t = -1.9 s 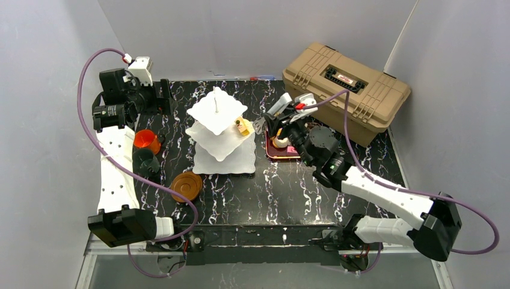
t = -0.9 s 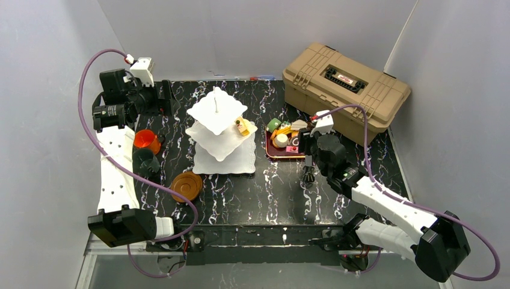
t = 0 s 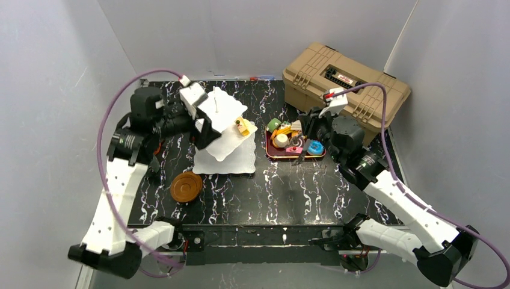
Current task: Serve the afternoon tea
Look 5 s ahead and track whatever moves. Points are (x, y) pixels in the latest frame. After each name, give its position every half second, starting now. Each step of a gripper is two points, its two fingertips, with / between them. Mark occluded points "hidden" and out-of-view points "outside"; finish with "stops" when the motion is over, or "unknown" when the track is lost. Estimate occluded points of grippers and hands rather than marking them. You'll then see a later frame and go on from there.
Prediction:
metal serving tongs: (304, 146) (277, 156) (267, 162) (268, 149) (271, 126) (275, 114) (276, 115) (277, 117) (283, 121) (289, 125) (288, 125)
robot's left gripper: (207, 115)/(221, 133) (247, 144)/(252, 171) (257, 164)/(259, 171) (252, 151)/(254, 156) (257, 136)/(260, 141) (259, 127)/(262, 132) (259, 128)/(263, 133) (259, 128)/(262, 133) (256, 118)/(271, 143) (229, 102)/(248, 124) (209, 104)/(230, 120)
robot's right gripper: (299, 115)/(305, 114) (261, 130)/(263, 126) (259, 134)/(258, 129) (264, 121)/(276, 110) (265, 119)/(282, 114) (260, 123)/(276, 121) (259, 116)/(269, 115) (259, 119)/(266, 119) (272, 123)/(284, 122) (285, 126)/(298, 123) (284, 122)/(297, 119)

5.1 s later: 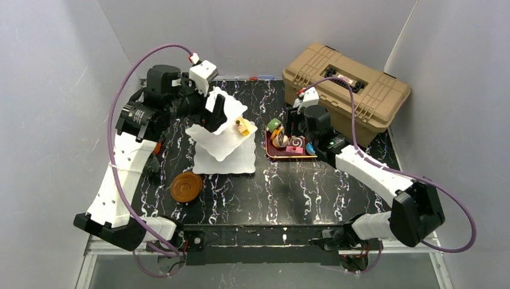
metal serving tongs: (288, 125) (287, 123) (286, 121) (286, 120) (288, 120) (288, 120) (286, 119) (285, 119) (285, 118) (289, 116) (294, 114)
robot's left gripper: (206, 103)/(228, 118) (196, 101)/(219, 113) (193, 100)/(217, 111) stops

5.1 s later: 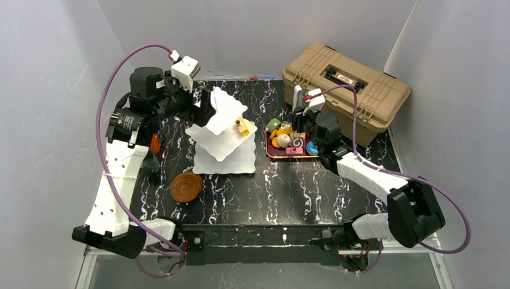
robot's right gripper: (291, 112)/(299, 110) (299, 115)/(307, 113) (296, 117)/(308, 114) (295, 118)/(307, 115) (295, 118)/(305, 116) (298, 113)/(307, 111) (297, 119)/(304, 117) (294, 119)/(307, 116) (292, 118)/(304, 116) (295, 119)/(299, 118) (297, 113)/(302, 112)

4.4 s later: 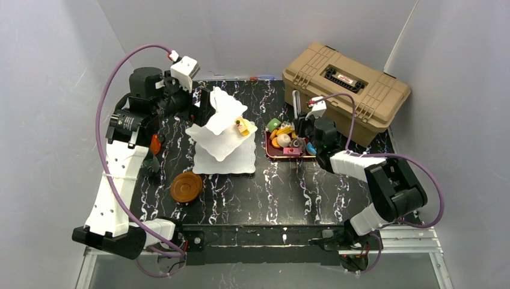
metal serving tongs: (297, 118) (298, 115) (297, 111) (293, 107) (290, 108) (289, 115) (282, 124) (267, 147) (268, 171) (268, 186) (269, 196)
robot's left gripper: (192, 98)/(215, 110) (195, 99)/(217, 112) (242, 117)/(255, 140) (278, 114)/(291, 140) (278, 119)/(281, 124) (272, 117)/(275, 123) (269, 118)/(272, 123) (267, 115)/(279, 142) (255, 128)/(265, 153) (244, 148)/(249, 171) (251, 175)/(249, 193)
robot's right gripper: (294, 119)/(300, 118) (298, 113)/(302, 112) (293, 109)/(298, 107) (277, 111)/(282, 109) (277, 111)/(284, 108) (269, 105)/(284, 101) (266, 111)/(277, 109) (274, 112)/(286, 110) (283, 130)/(295, 126) (271, 168)/(284, 163) (284, 169)/(298, 166)

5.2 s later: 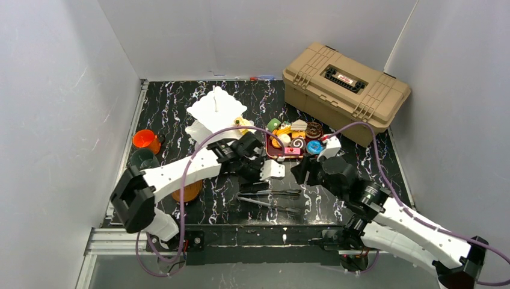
metal serving tongs: (269, 200) (268, 197) (271, 175) (270, 119) (256, 89) (251, 100) (250, 99) (255, 90) (258, 88) (255, 117) (254, 119)
robot's left gripper: (257, 178)/(256, 193) (268, 191)/(267, 200) (272, 190)/(272, 191) (268, 96)/(268, 97) (260, 84)/(260, 85) (255, 101)/(255, 102) (256, 105)/(256, 106) (261, 99)/(261, 100) (226, 91)/(240, 115) (213, 119)/(219, 151) (259, 129)/(250, 142)
robot's right gripper: (291, 168)/(305, 166) (307, 164)/(324, 164) (314, 161)/(330, 161) (312, 139)/(329, 135) (254, 136)/(262, 119) (257, 135)/(256, 113) (246, 125)/(245, 109) (237, 118)/(237, 115) (259, 104)/(259, 104) (265, 134)/(265, 134) (264, 137)/(264, 137)

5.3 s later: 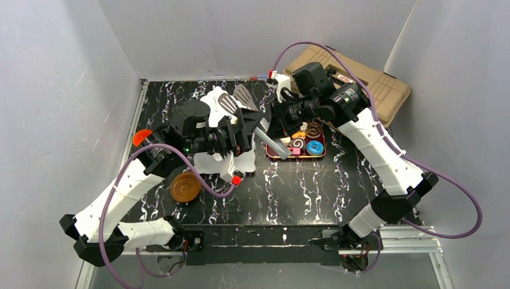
metal serving tongs: (255, 121) (256, 120) (258, 119) (265, 102) (270, 89) (272, 86) (275, 85) (277, 85) (279, 86) (279, 90) (279, 93)
robot's left gripper: (263, 114)/(250, 126) (256, 116)/(253, 118) (258, 117)/(255, 120) (257, 101)/(257, 107) (265, 87)/(266, 92) (262, 84)/(264, 89) (260, 85)/(262, 91) (259, 88)/(267, 114) (261, 86)/(273, 112) (265, 90)/(268, 95) (267, 95)/(270, 101)
robot's right gripper: (266, 138)/(266, 138) (268, 138)/(268, 138) (260, 134)/(277, 123) (307, 92)/(331, 80) (281, 89)/(301, 85) (272, 82)/(285, 80) (270, 83)/(278, 82) (274, 84)/(282, 84) (273, 85)/(280, 84) (271, 89)/(277, 88) (267, 92)/(275, 91)

